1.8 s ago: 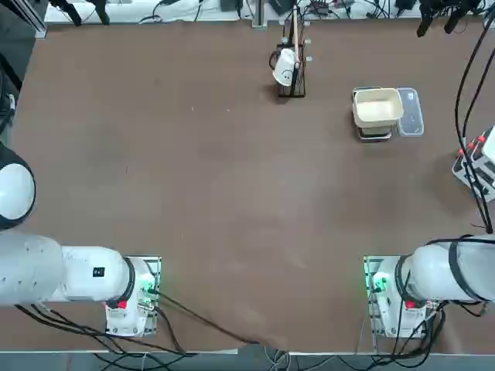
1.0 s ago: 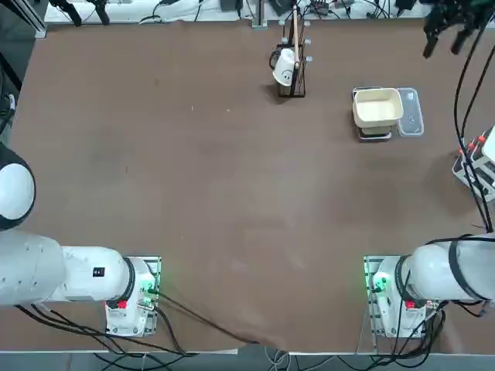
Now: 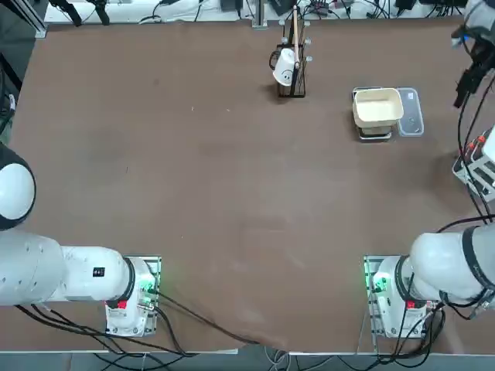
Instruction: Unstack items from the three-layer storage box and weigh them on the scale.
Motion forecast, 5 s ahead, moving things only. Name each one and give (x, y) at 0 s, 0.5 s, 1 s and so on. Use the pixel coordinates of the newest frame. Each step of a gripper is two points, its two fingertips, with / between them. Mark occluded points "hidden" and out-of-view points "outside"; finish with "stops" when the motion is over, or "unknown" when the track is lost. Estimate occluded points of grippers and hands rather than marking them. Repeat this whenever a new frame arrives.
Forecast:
translucent drawer with red knob: (492, 148) (492, 148) (492, 148) (492, 148) (492, 148) (492, 148) (491, 147) (489, 145) (487, 142) (480, 137) (472, 129)
brown ginger root: hidden hidden hidden hidden hidden hidden hidden hidden (485, 144) (480, 139) (471, 133)
right gripper: (456, 107)/(464, 103) (470, 131)/(474, 129) (470, 136)/(474, 135) (470, 142)/(474, 140) (471, 145)/(476, 143) (473, 146)/(477, 145) (471, 145)/(476, 143) (469, 142)/(474, 141) (467, 139)/(471, 138) (458, 132)/(463, 131) (446, 122)/(451, 121)

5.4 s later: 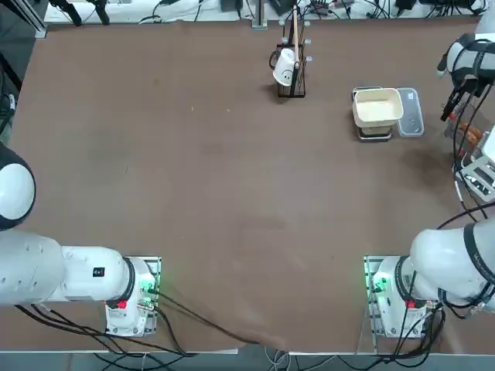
brown ginger root: (469, 131) (469, 131) (469, 131) (469, 131) (469, 131) (469, 131) (470, 126) (468, 115) (441, 100) (409, 102) (387, 106)
right gripper: (442, 120)/(448, 118) (454, 102)/(460, 98) (458, 111)/(464, 108) (458, 130)/(465, 127) (459, 136)/(467, 133) (460, 136)/(466, 134) (460, 129)/(466, 127) (457, 115)/(462, 113) (430, 98)/(437, 96) (401, 97)/(409, 95) (383, 97)/(396, 97)

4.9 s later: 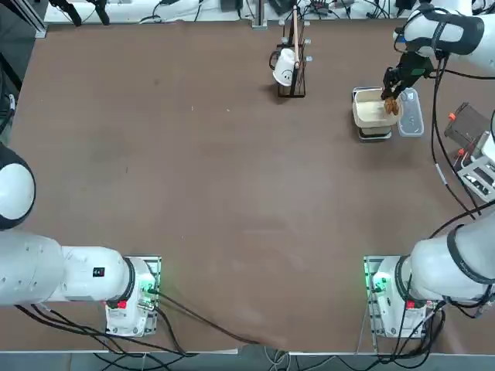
translucent drawer with red knob: (469, 127) (469, 127) (469, 127) (469, 127) (469, 127) (471, 129) (478, 135) (485, 141) (492, 148) stops
brown ginger root: (391, 105) (381, 108) stops
right gripper: (384, 99)/(394, 98) (388, 95)/(405, 95) (417, 100)/(426, 97) (438, 111)/(443, 109) (437, 118)/(441, 116) (444, 127)/(448, 125) (455, 134)/(459, 133) (465, 141)/(469, 139) (473, 146)/(476, 145) (470, 145)/(474, 143) (455, 133)/(459, 131)

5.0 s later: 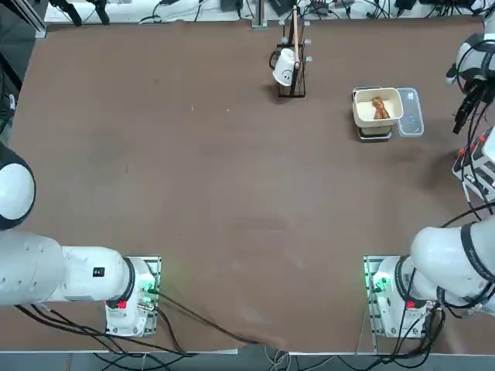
translucent drawer with red knob: (476, 159) (476, 159) (476, 159) (476, 159) (476, 159) (476, 159) (476, 159) (476, 159) (476, 159) (473, 152) (464, 139)
right gripper: (455, 133)/(459, 131) (455, 144)/(459, 143) (461, 148)/(466, 148) (461, 151)/(467, 150) (463, 152)/(470, 151) (464, 152)/(470, 151) (464, 152)/(470, 151) (465, 152)/(470, 151) (465, 152)/(470, 151) (457, 145)/(462, 144) (445, 132)/(449, 131)

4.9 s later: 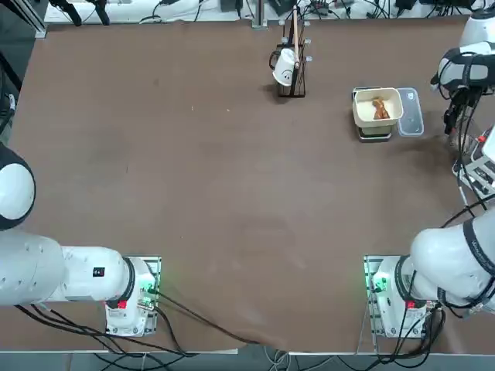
white garlic bulb: (462, 142) (456, 136) (456, 136) (456, 136) (456, 136) (456, 136) (456, 136) (456, 136) (457, 137) (458, 137) (457, 125)
right gripper: (446, 134)/(451, 132) (441, 128)/(445, 127) (445, 125)/(449, 124) (449, 122)/(453, 121) (450, 129)/(457, 126) (452, 136)/(460, 131) (450, 140)/(461, 134) (446, 142)/(460, 136) (447, 143)/(461, 136) (451, 139)/(461, 133) (450, 125)/(459, 120)

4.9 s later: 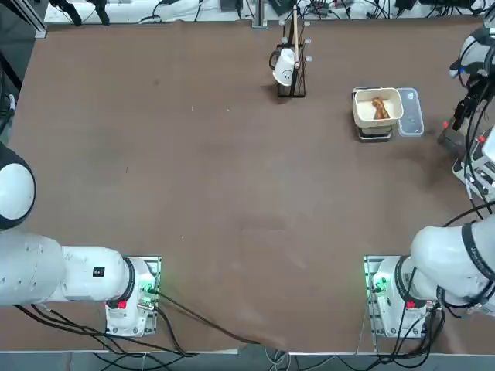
translucent drawer with red knob: (460, 134) (460, 134) (460, 134) (460, 134) (460, 134) (460, 134) (460, 134) (461, 135) (463, 139) (468, 145) (473, 152)
white garlic bulb: (461, 130) (444, 111) (417, 100) (393, 102) (389, 107) stops
right gripper: (454, 130)/(463, 124) (437, 112)/(448, 105) (411, 99)/(423, 94) (387, 96)/(402, 96) (386, 95)/(404, 97) (409, 97)/(423, 96) (428, 110)/(435, 107) (430, 123)/(435, 121) (436, 132)/(441, 130) (445, 139)/(449, 137) (453, 146)/(458, 145)

